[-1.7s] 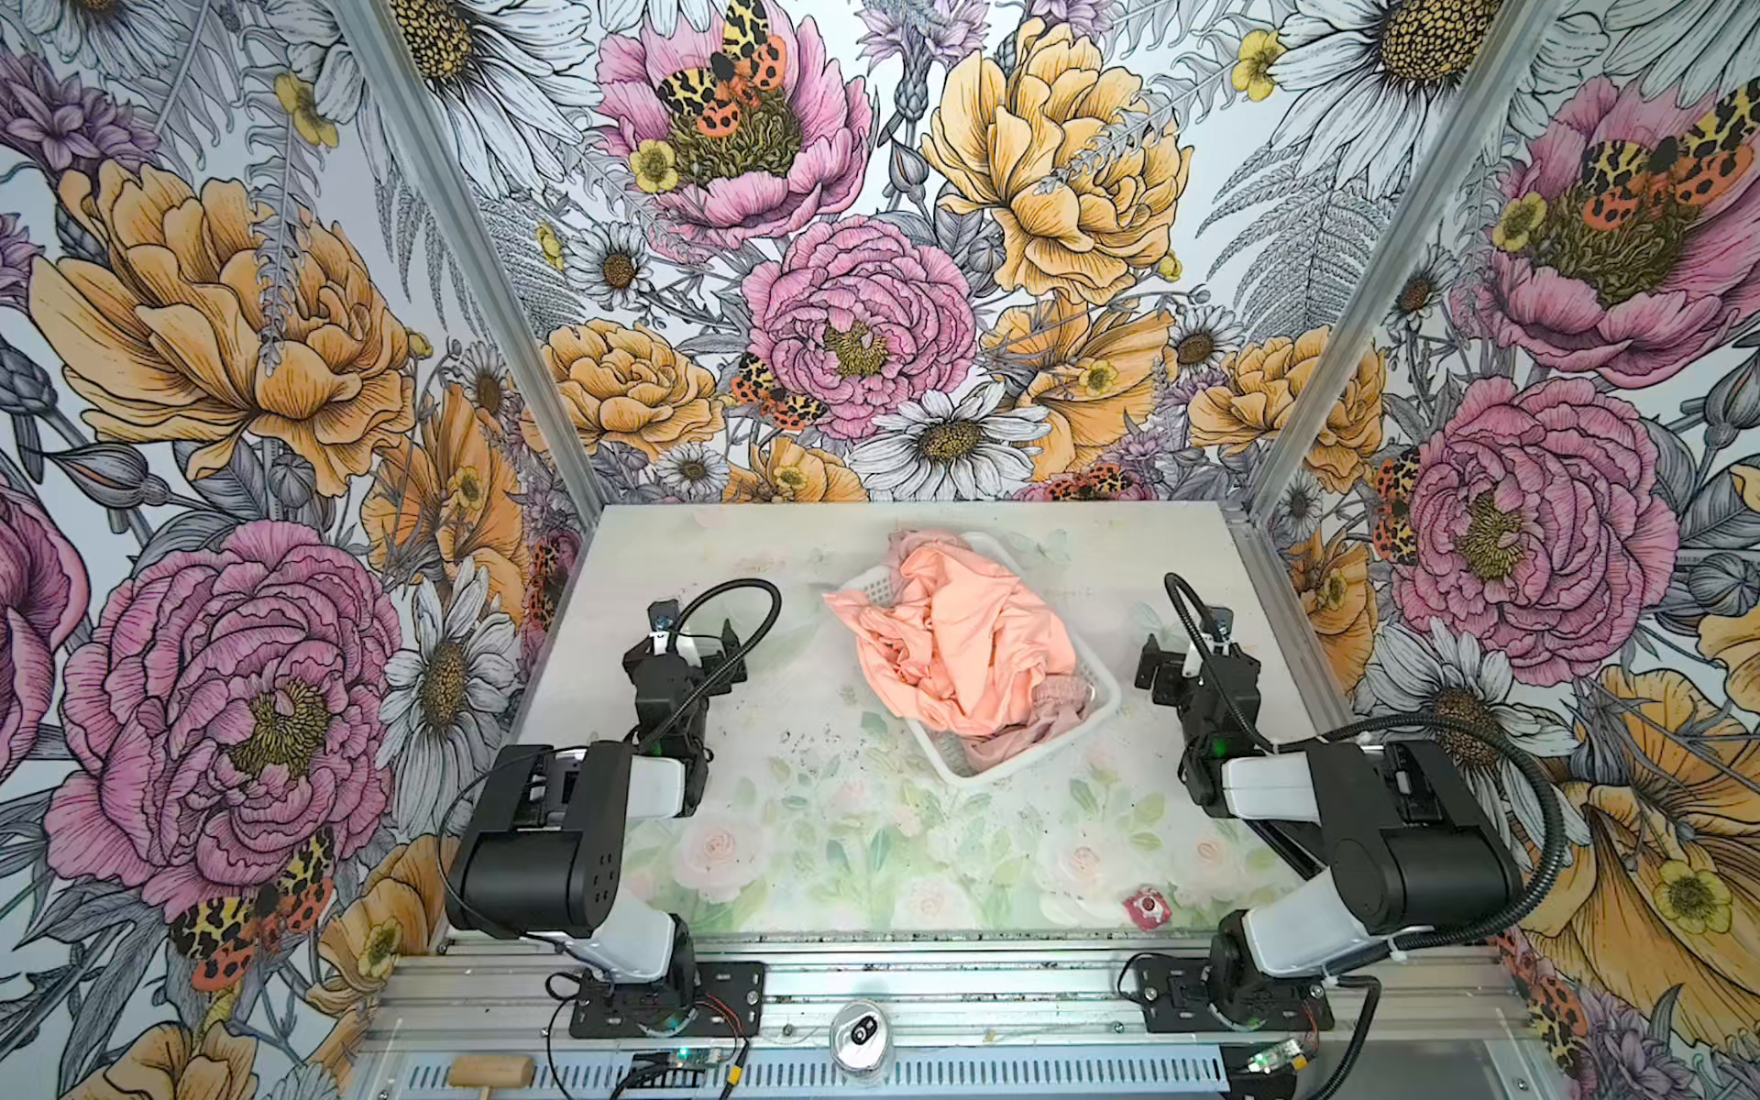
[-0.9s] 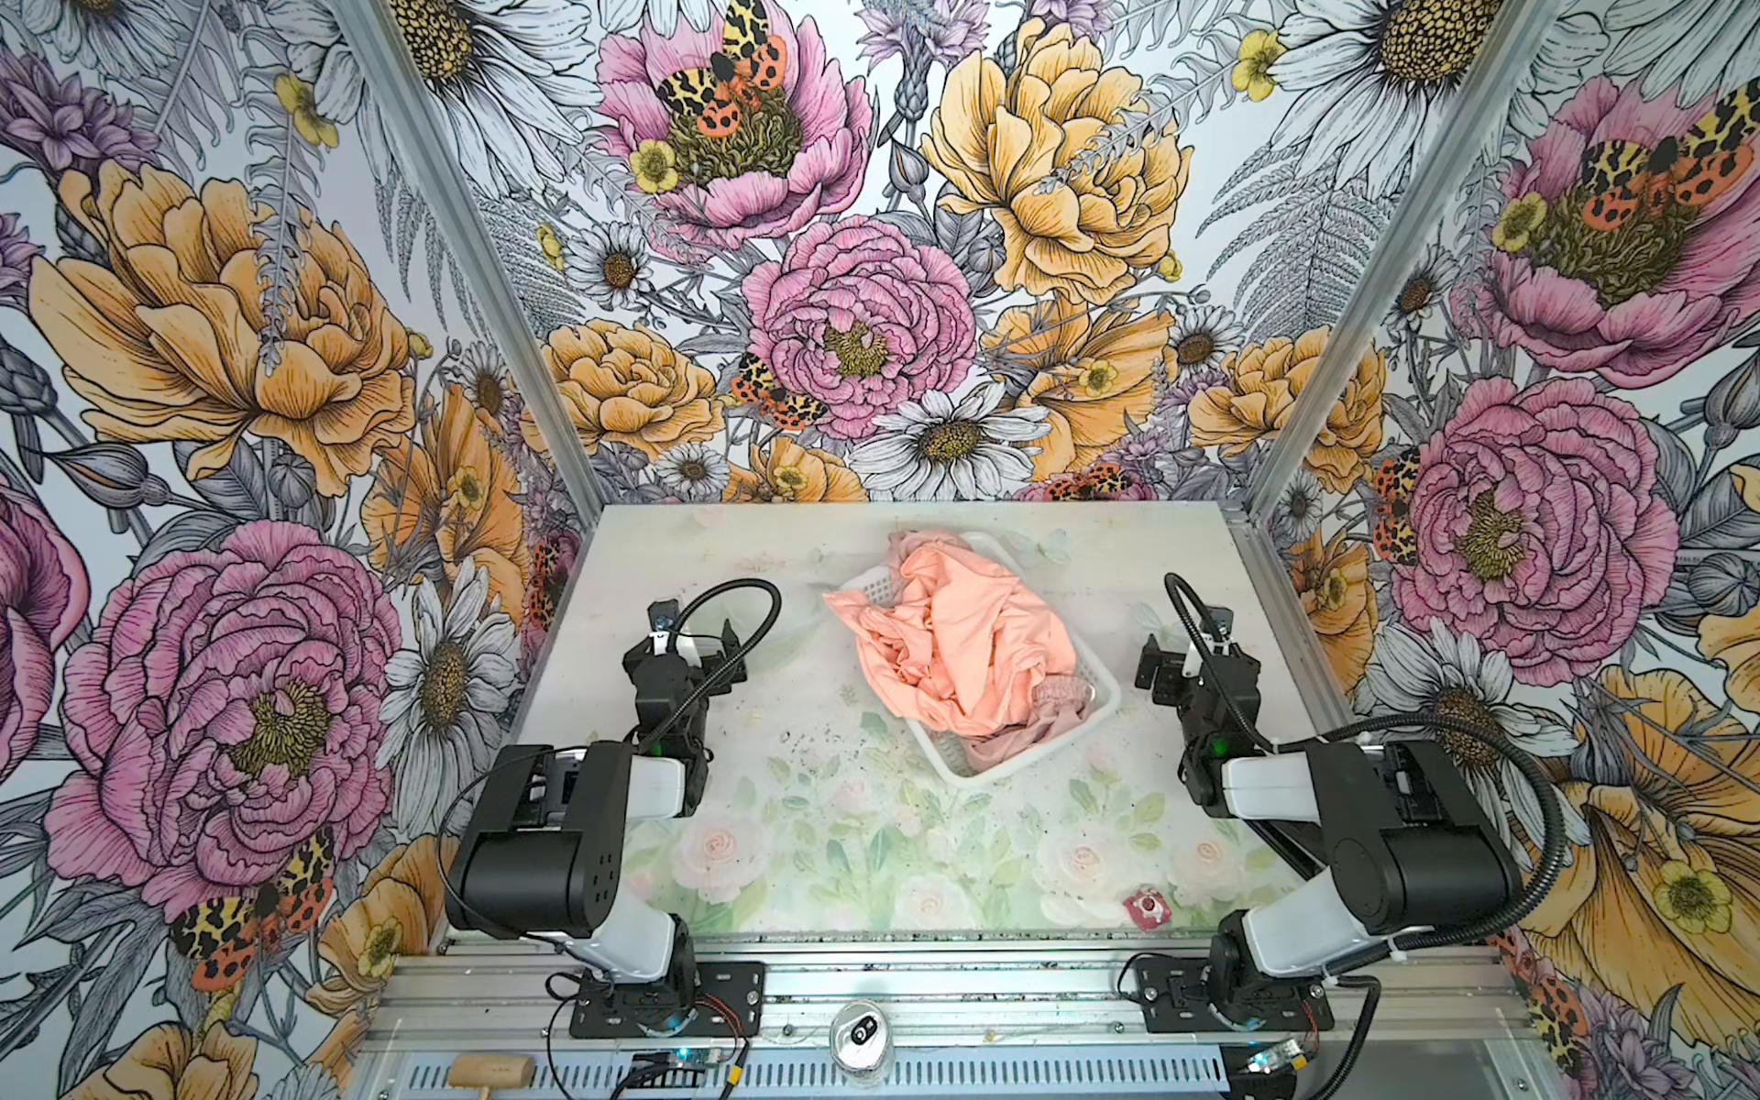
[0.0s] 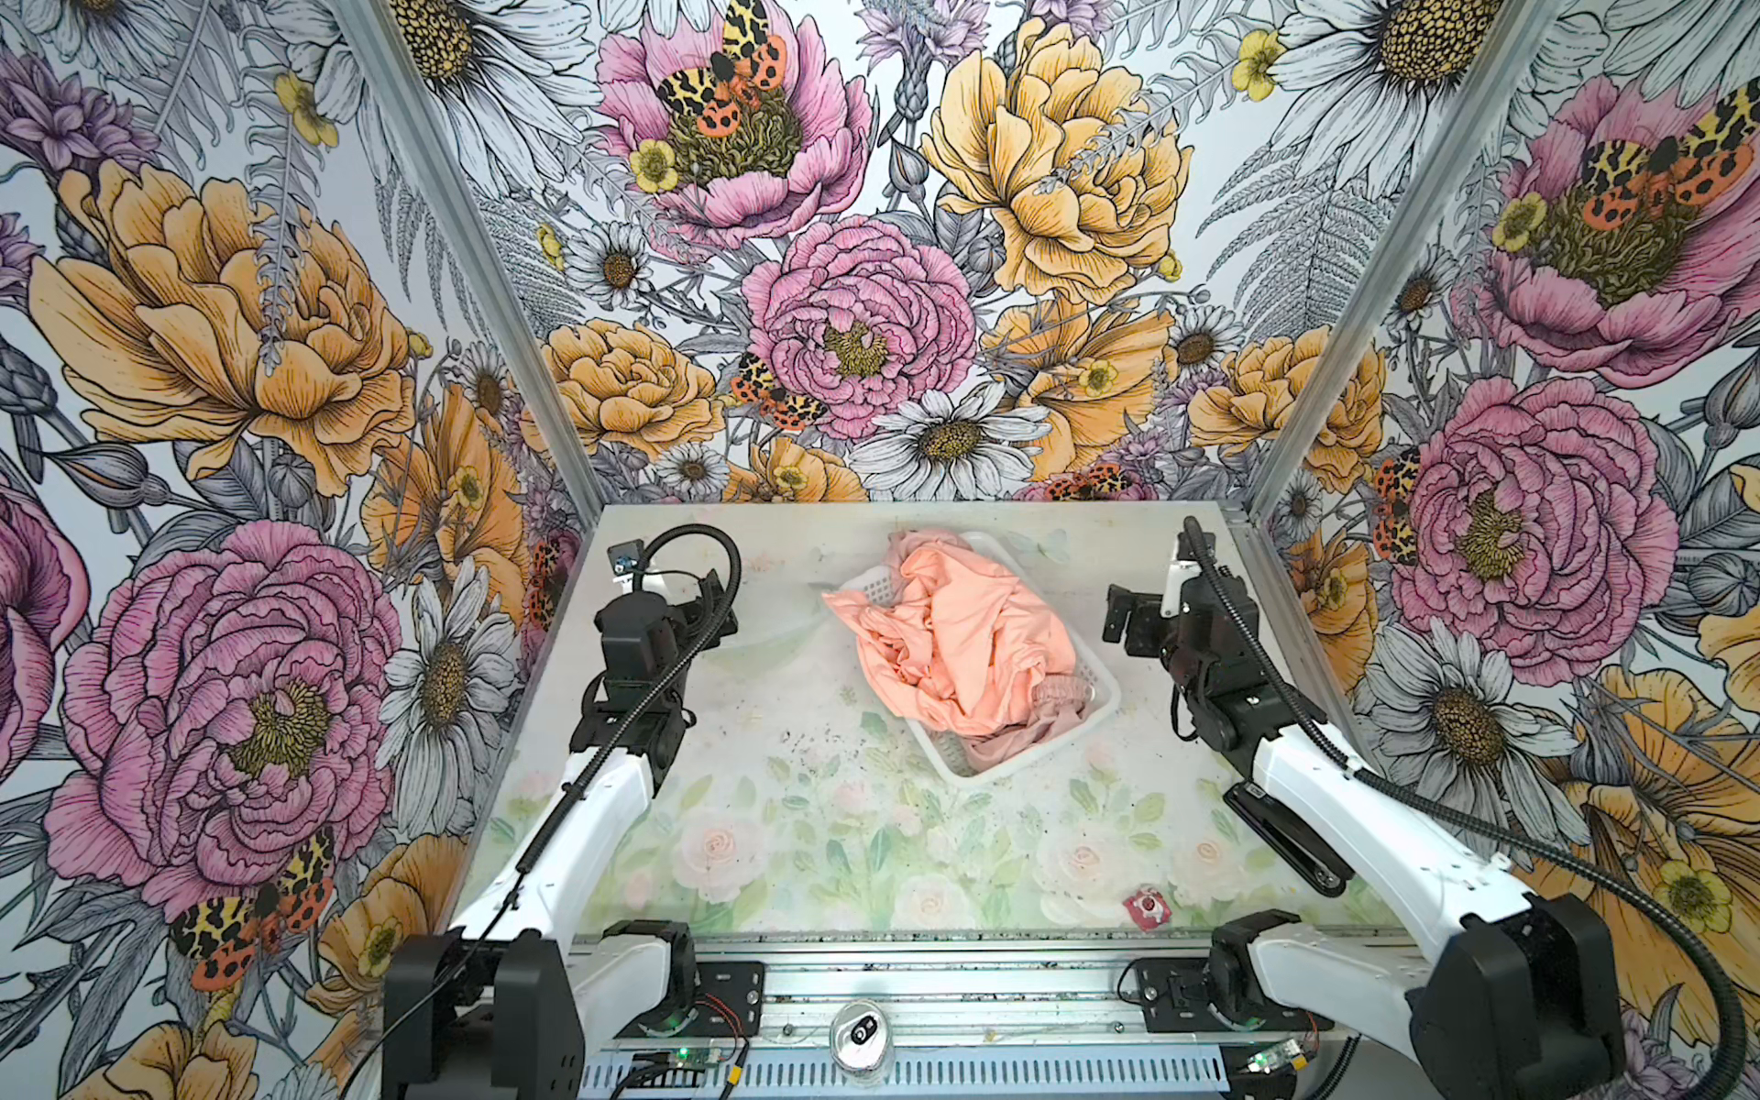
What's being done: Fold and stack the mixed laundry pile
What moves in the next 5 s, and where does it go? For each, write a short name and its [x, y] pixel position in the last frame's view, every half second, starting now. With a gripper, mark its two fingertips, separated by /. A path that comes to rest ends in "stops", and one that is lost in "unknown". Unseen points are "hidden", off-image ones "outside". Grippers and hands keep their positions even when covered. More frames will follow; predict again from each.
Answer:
white plastic laundry basket: [973, 660] [973, 660] [978, 654] [1046, 619] [1163, 565] [1201, 549] [1217, 544] stops
peach printed T-shirt: [957, 638] [957, 638] [962, 632] [1035, 597] [1155, 543] [1191, 528] [1205, 525] [1207, 525] [1206, 522] [1202, 514] [1164, 450]
dusty pink garment: [982, 663] [982, 663] [985, 656] [1049, 615] [1163, 557] [1200, 539] [1214, 533] stops
left gripper: [709, 572]/[718, 575] [752, 642]/[761, 649] [778, 685]/[787, 693] [778, 685]/[787, 693] [780, 678]/[788, 686] [782, 671]/[791, 679] stops
right gripper: [1108, 591]/[1117, 586] [988, 696]/[1003, 684] [925, 758]/[939, 745] [993, 719]/[1001, 711] [1097, 639]/[1105, 631] [1130, 607]/[1138, 600] [1152, 575]/[1159, 560] [1183, 523]/[1187, 494] [1207, 488]/[1214, 470] [1229, 426]/[1235, 418] [1234, 295]/[1239, 287]

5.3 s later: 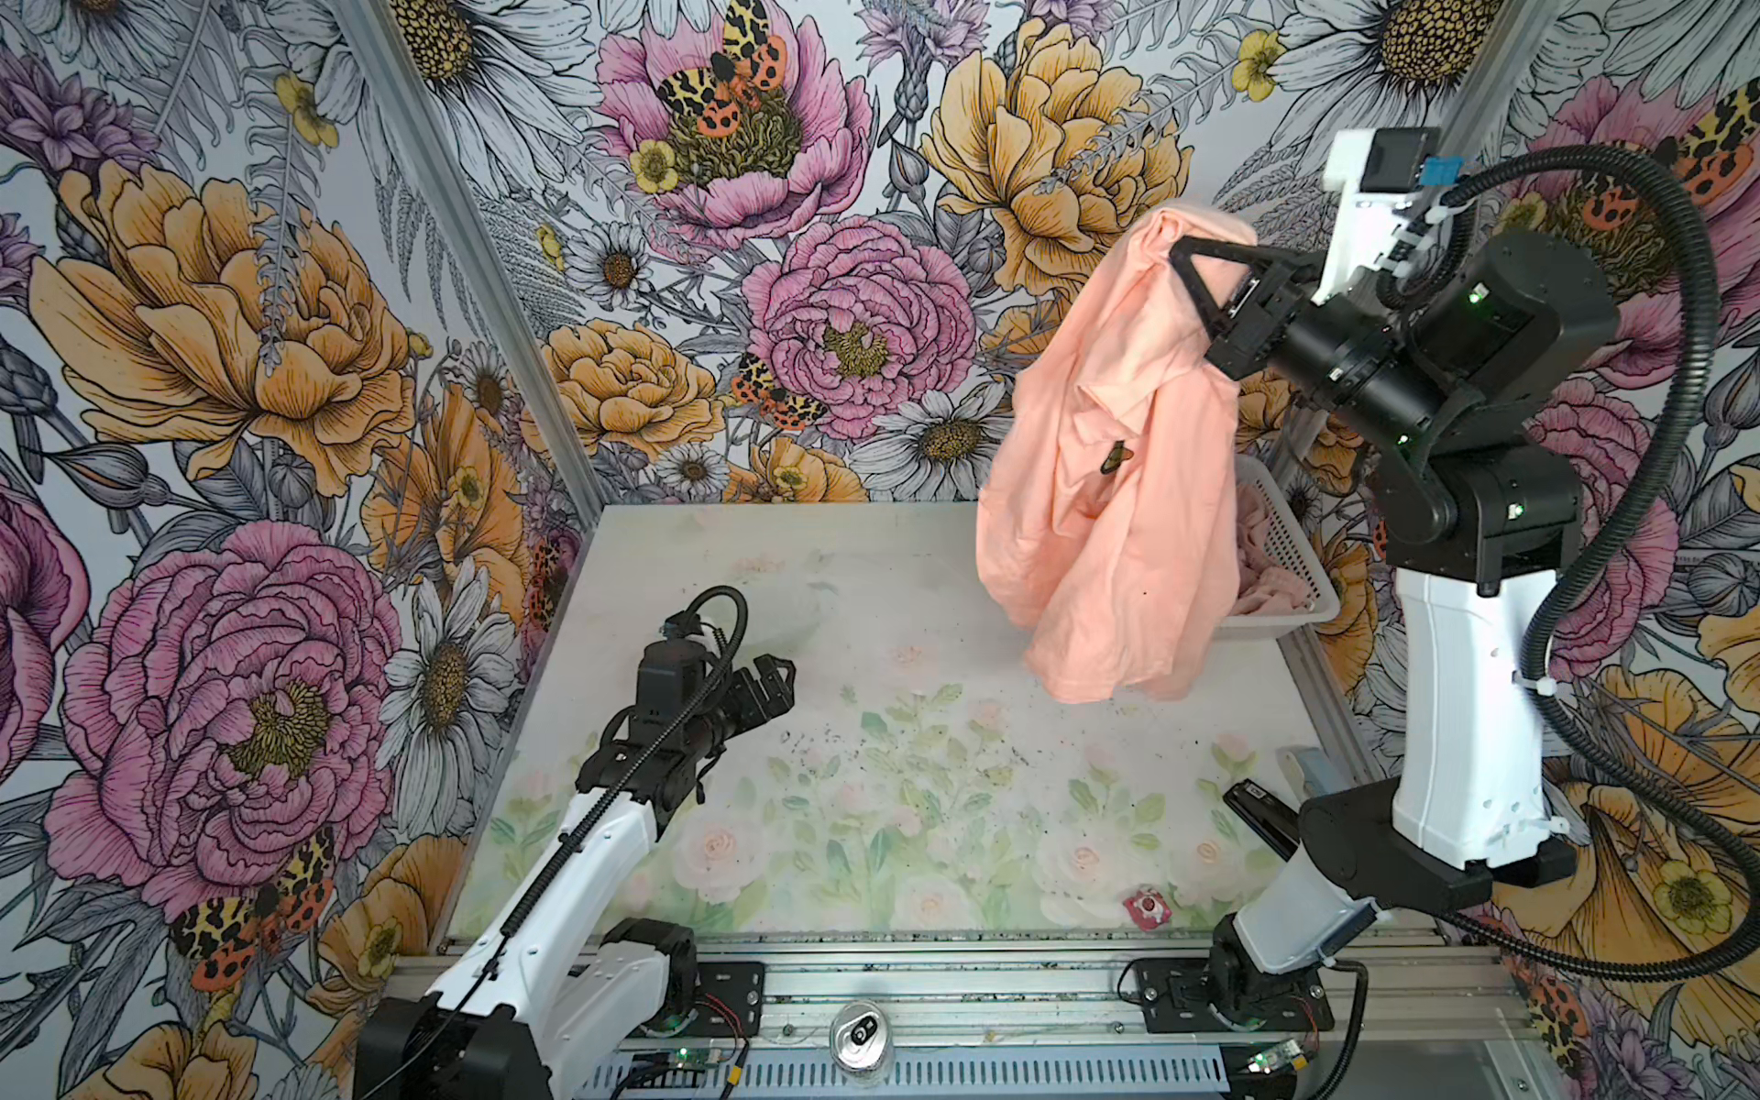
peach printed T-shirt: [1117, 473] [910, 599] [948, 627] [971, 643] [971, 643] [949, 652] [904, 661] [948, 671] [938, 688] [921, 687] [921, 662]
left gripper: [787, 660]/[795, 668] [748, 649]/[759, 657] [776, 649]/[790, 664] [815, 643]/[828, 663] [874, 627]/[878, 649] [857, 629]/[862, 637] [771, 595]/[776, 600] [704, 574]/[709, 579] [703, 589]/[709, 594] [702, 615]/[708, 621] [729, 669]/[735, 674]
right gripper: [1174, 256]/[1180, 247] [995, 393]/[1001, 385] [1016, 496]/[1020, 488] [1024, 587]/[1028, 574] [1012, 659]/[1019, 634] [965, 669]/[971, 657] [989, 651]/[993, 642] [1102, 639]/[1105, 628] [1054, 672]/[1062, 647] [1007, 733]/[1012, 725] [1028, 641]/[1033, 631]

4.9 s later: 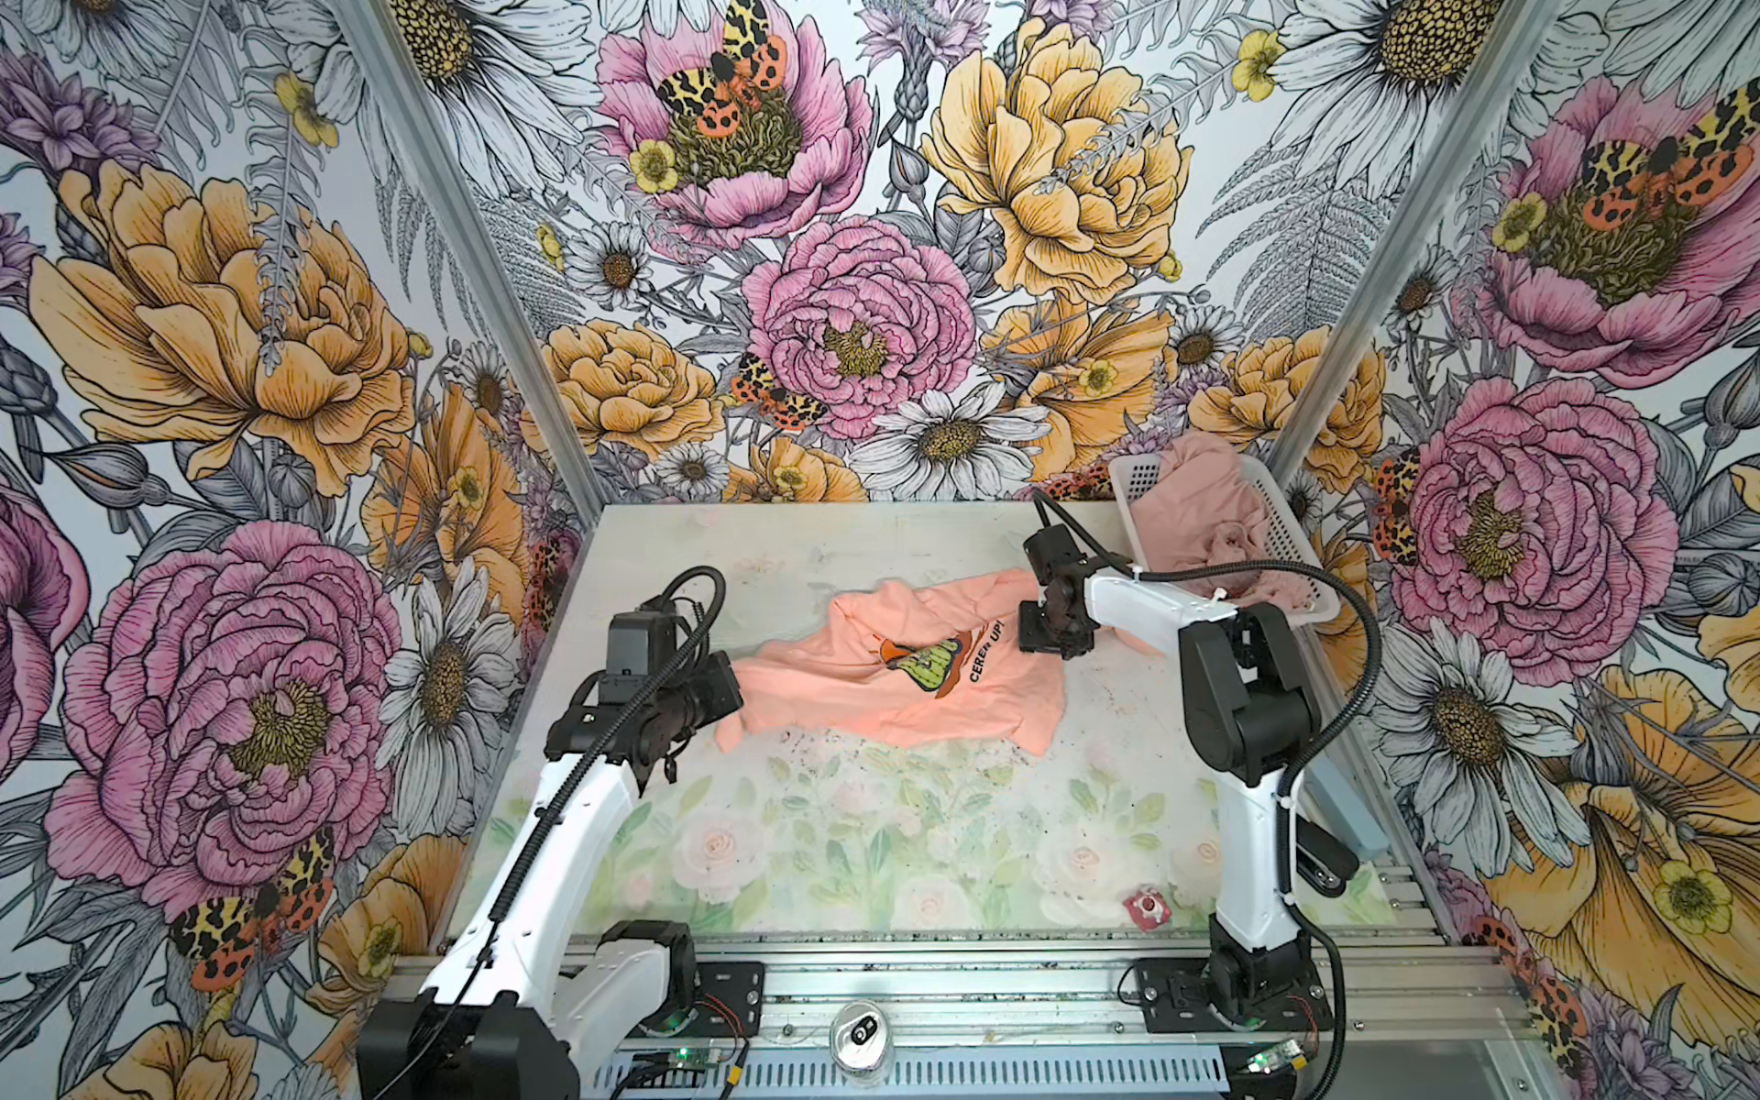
peach printed T-shirt: [921, 663] [916, 658] [916, 657] [944, 669] [954, 693] stops
left gripper: [726, 663]/[731, 668] [750, 709]/[756, 714] [753, 715]/[759, 720] [758, 720]/[764, 728] [791, 750]/[802, 762] [772, 776]/[788, 801] [761, 785]/[775, 808] [745, 748]/[761, 775] [766, 764]/[773, 775] [768, 727]/[773, 735] [751, 749]/[766, 774]
right gripper: [1026, 638]/[1031, 630] [1043, 660]/[1043, 639] [1045, 696]/[1050, 686] [1124, 673]/[1127, 664] [1148, 700]/[1153, 687] [1124, 715]/[1130, 688] [1120, 720]/[1123, 692] [1095, 737]/[1096, 710] [1087, 735]/[1089, 724] stops

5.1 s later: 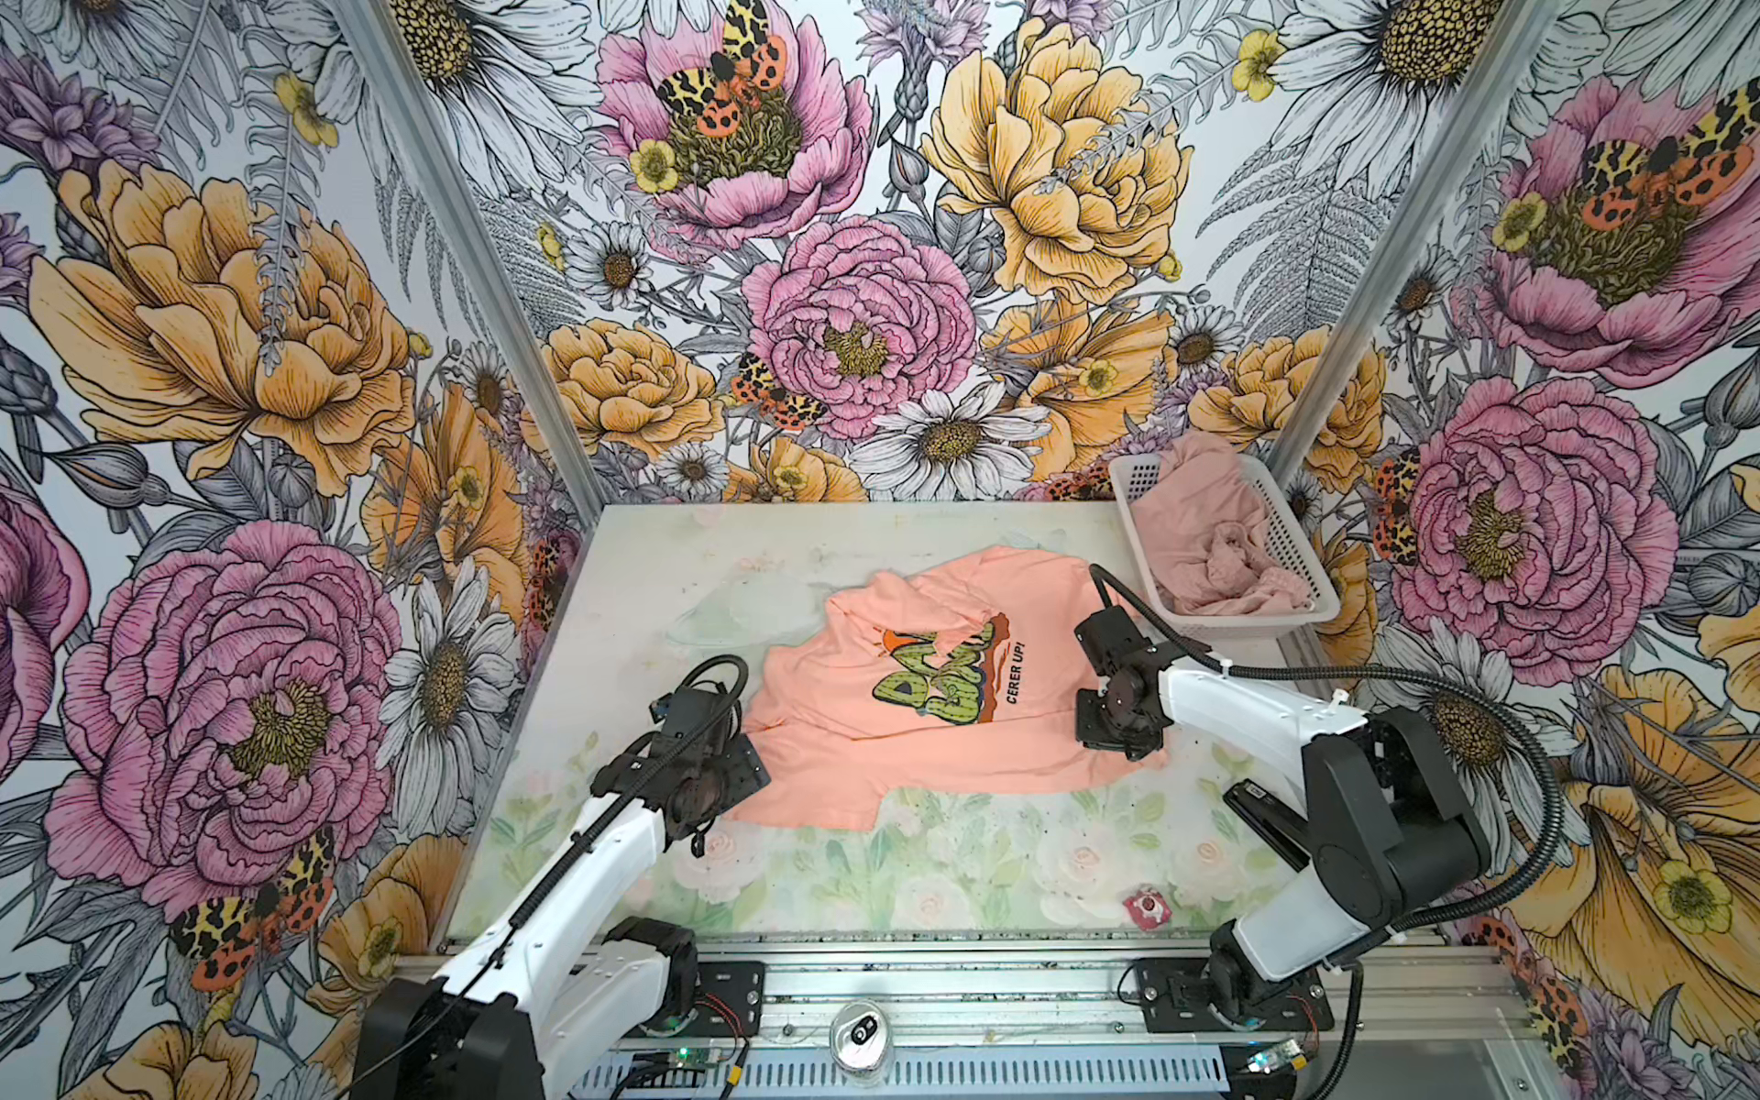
left gripper: [748, 754]/[765, 781] [731, 786]/[748, 811] [743, 773]/[756, 797] [756, 786]/[762, 792] [725, 757]/[731, 763] [707, 740]/[712, 745] [682, 723]/[687, 729] [690, 729]/[696, 734] stops
right gripper: [1081, 734]/[1083, 726] [1081, 731]/[1083, 723] [1081, 731]/[1083, 723] [1083, 734]/[1086, 726] [1109, 736]/[1112, 728] [1122, 737]/[1125, 729] [1163, 696]/[1166, 687] [1122, 663]/[1125, 654] [1120, 751]/[1125, 735] [1115, 750]/[1124, 725] [1119, 736]/[1129, 708]

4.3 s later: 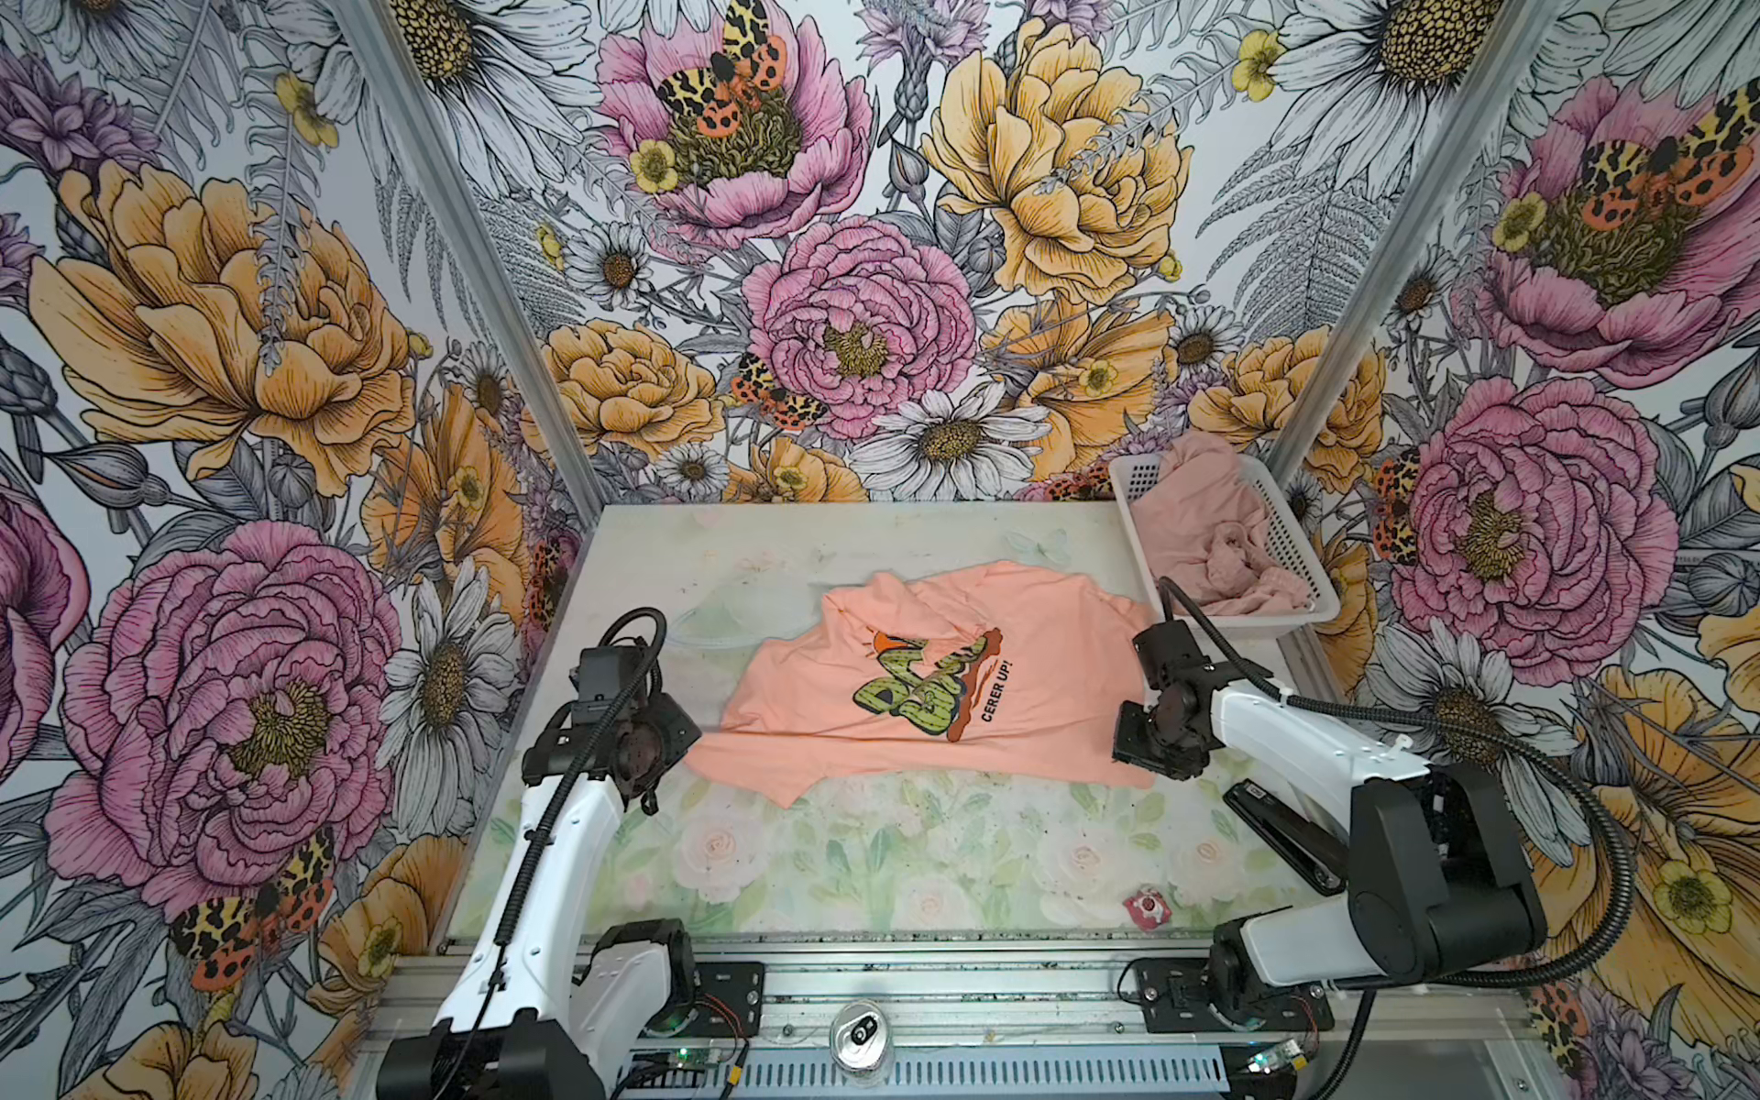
peach printed T-shirt: [941, 682] [938, 678] [935, 674] [932, 671] [932, 671] [932, 671] [935, 635] [939, 590] [942, 545] [943, 455] [943, 354]
left gripper: [693, 729]/[699, 734] [698, 726]/[703, 731] [703, 723]/[708, 728] [708, 720]/[714, 726] [709, 720]/[715, 726] [709, 720]/[715, 726] [691, 632]/[697, 639] [668, 522]/[674, 529] [645, 412]/[651, 420] [617, 313]/[622, 322] [587, 217]/[592, 225]
right gripper: [1114, 756]/[1122, 731] [1118, 742]/[1127, 715] [1122, 727]/[1132, 698] [1117, 722]/[1126, 693] [1102, 724]/[1110, 697] [1093, 723]/[1099, 709] [1144, 629]/[1149, 619] [1209, 512]/[1213, 502] [1274, 394]/[1277, 386] [1299, 301]/[1303, 293] [1314, 214]/[1319, 205]

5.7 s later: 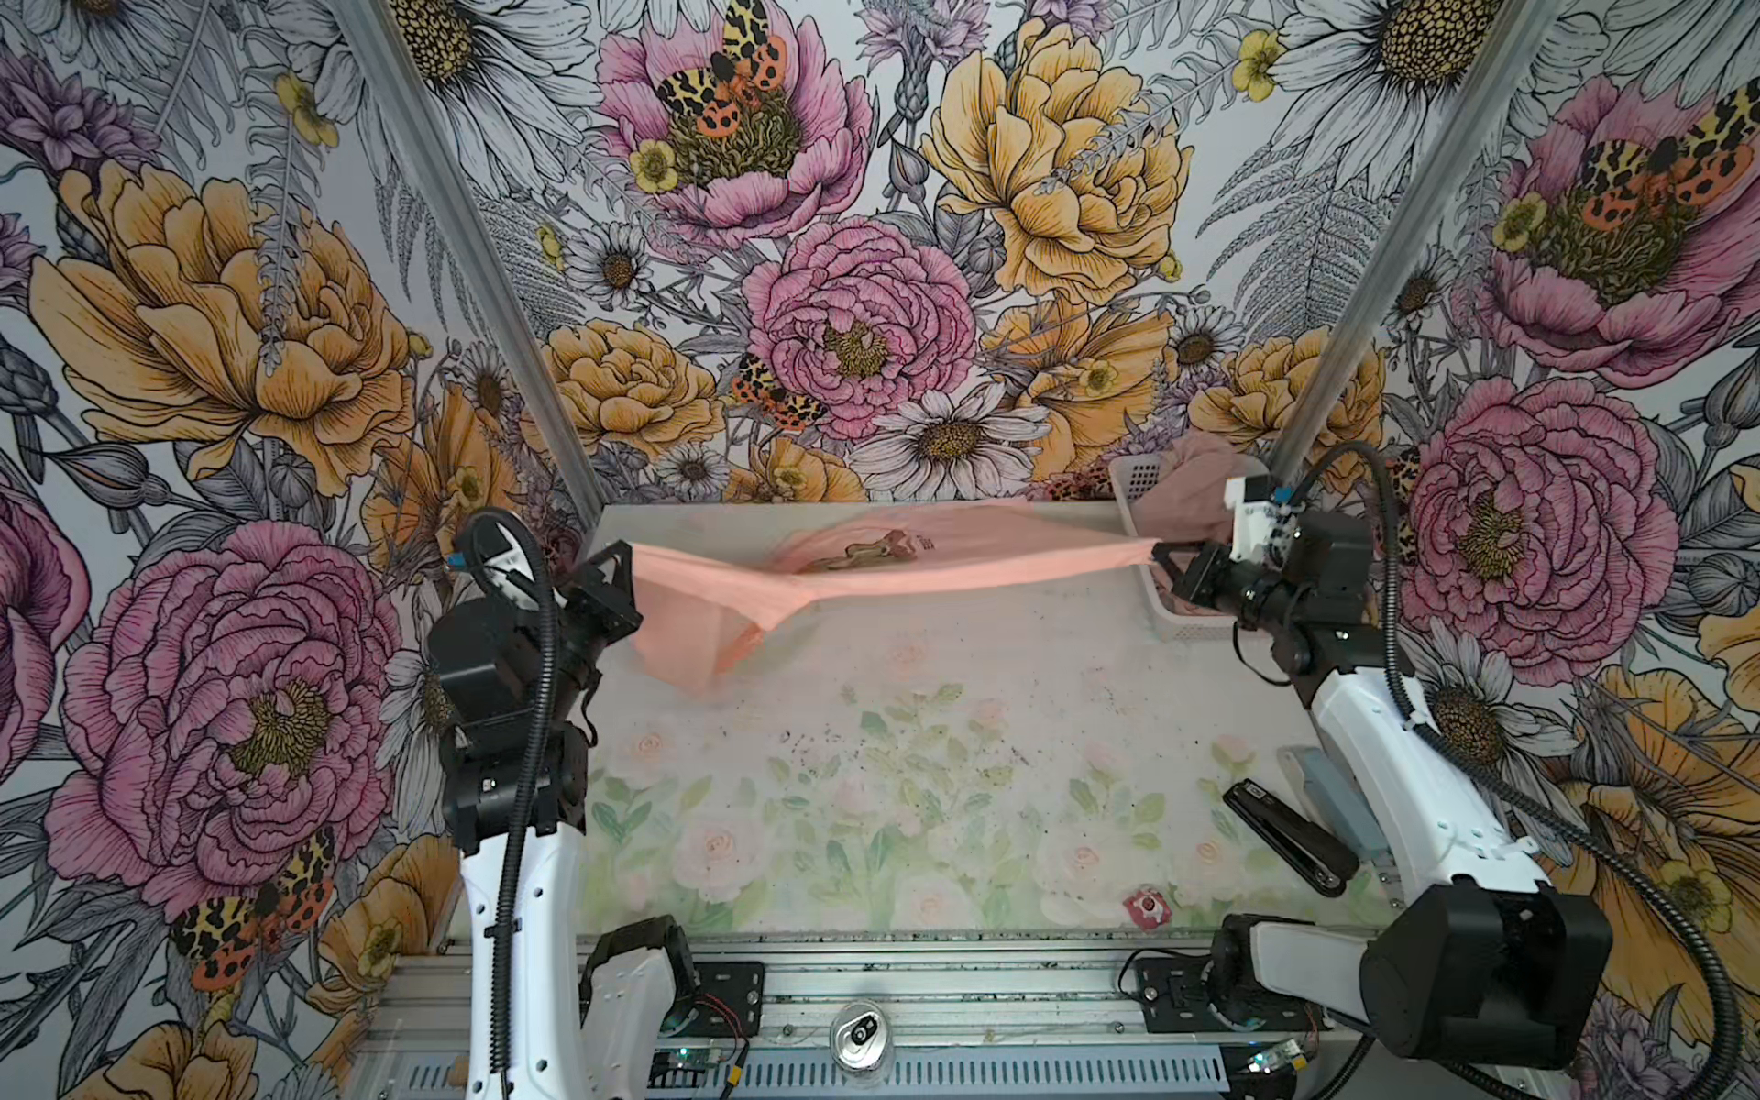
peach printed T-shirt: [875, 558] [907, 657] [921, 690] [929, 711] [930, 703] [932, 688] [932, 679] stops
left gripper: [627, 544]/[633, 553] [685, 718]/[690, 726] [699, 790]/[704, 796] [720, 821]/[726, 827] [754, 765]/[760, 771] [776, 700]/[781, 705] [782, 670]/[788, 676] [765, 668]/[770, 674] [765, 668]/[770, 674] [765, 668]/[770, 674] [771, 651]/[777, 656]
right gripper: [1152, 553]/[1155, 544] [1161, 693]/[1163, 685] [1195, 753]/[1198, 745] [1208, 792]/[1211, 784] [1188, 772]/[1191, 764] [1176, 747]/[1179, 739] [1173, 741]/[1175, 733] [1165, 732]/[1167, 724] [1158, 720]/[1161, 712] [1151, 709]/[1154, 701] [1145, 696]/[1148, 687]

